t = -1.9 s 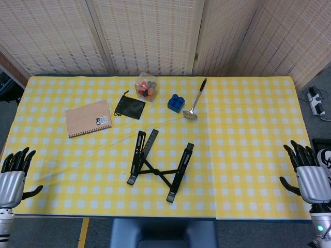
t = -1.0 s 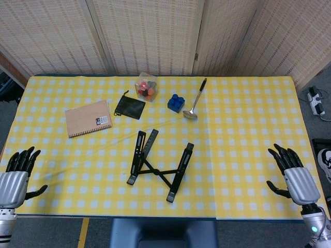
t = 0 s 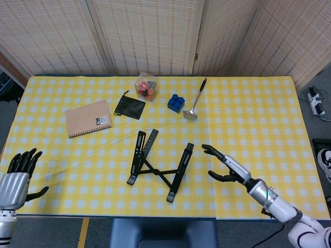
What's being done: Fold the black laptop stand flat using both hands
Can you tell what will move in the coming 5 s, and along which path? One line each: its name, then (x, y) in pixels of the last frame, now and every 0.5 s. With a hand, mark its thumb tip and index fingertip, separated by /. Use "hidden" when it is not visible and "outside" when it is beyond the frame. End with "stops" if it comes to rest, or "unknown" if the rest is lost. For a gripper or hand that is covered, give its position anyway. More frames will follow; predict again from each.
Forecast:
black laptop stand: (159, 165) (159, 165) (157, 167) (155, 170) stops
left robot hand: (49, 187)/(42, 151) (51, 187)/(46, 151) (58, 182)/(54, 147) (64, 181)/(61, 146) (63, 182)/(59, 147) (63, 182)/(59, 148) (64, 183)/(61, 149) (65, 184)/(62, 149) (66, 183)/(64, 149) (75, 177)/(74, 145) (96, 166)/(101, 151)
right robot hand: (208, 172)/(204, 151) (192, 162)/(181, 150) (176, 174)/(161, 161) (170, 193)/(152, 179) (169, 201)/(150, 185) (174, 199)/(155, 182) (181, 191)/(164, 178) (176, 188)/(165, 182) (171, 191)/(164, 187) (177, 188)/(168, 181) (193, 183)/(179, 160)

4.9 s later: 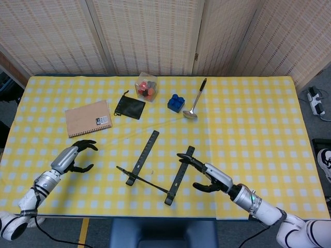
black laptop stand: (156, 173) (156, 173) (156, 173) (156, 173) (156, 173) (155, 173) (154, 173) (146, 171) (139, 169) stops
left robot hand: (93, 165)/(98, 150) (116, 172)/(122, 161) (124, 176)/(130, 166) (130, 178)/(134, 171) (129, 178)/(131, 172) (129, 178)/(131, 173) (127, 179)/(129, 173) (119, 179)/(120, 173) (112, 179)/(113, 174) stops
right robot hand: (193, 184)/(179, 160) (195, 179)/(183, 158) (197, 179)/(184, 158) (198, 179)/(185, 158) (199, 178)/(187, 158) stops

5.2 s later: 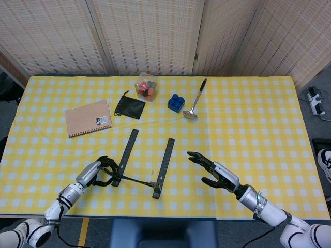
black laptop stand: (140, 169) (139, 170) (139, 169) (139, 169) (139, 169) (141, 165) (143, 164) (143, 164) (143, 164) (145, 164) (151, 167)
left robot hand: (113, 178)/(115, 174) (112, 180)/(115, 176) (107, 179)/(111, 154) (92, 173)/(93, 147) (85, 167)/(85, 141) (85, 165)/(87, 140) (92, 160)/(98, 137) (103, 155)/(114, 131) (111, 156)/(125, 129) (121, 160)/(134, 134) (125, 163)/(140, 136)
right robot hand: (202, 178)/(188, 158) (201, 179)/(188, 159) (194, 190)/(184, 160) (170, 195)/(160, 164) (153, 188)/(143, 156) (166, 170)/(158, 135) (185, 155)/(186, 125) (179, 175)/(169, 160) (169, 184)/(163, 178) (169, 181)/(161, 172) (172, 178)/(164, 169)

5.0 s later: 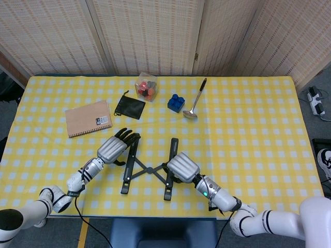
left robot hand: (125, 163)/(140, 136) (126, 154)/(140, 129) (127, 156)/(141, 130) (129, 157)/(143, 131) (131, 159)/(145, 133) (134, 162)/(149, 136) (128, 158)/(140, 129) (118, 157)/(127, 126) (116, 156)/(124, 125) (114, 156)/(121, 125) (112, 155)/(118, 124)
right robot hand: (172, 178)/(164, 169) (175, 179)/(168, 171) (177, 179)/(171, 171) (175, 178)/(167, 170) (171, 178)/(162, 169) (161, 178)/(151, 169) (158, 179)/(145, 170) (151, 183)/(131, 176) (153, 183)/(134, 178) (153, 184)/(130, 179) (151, 183)/(131, 178)

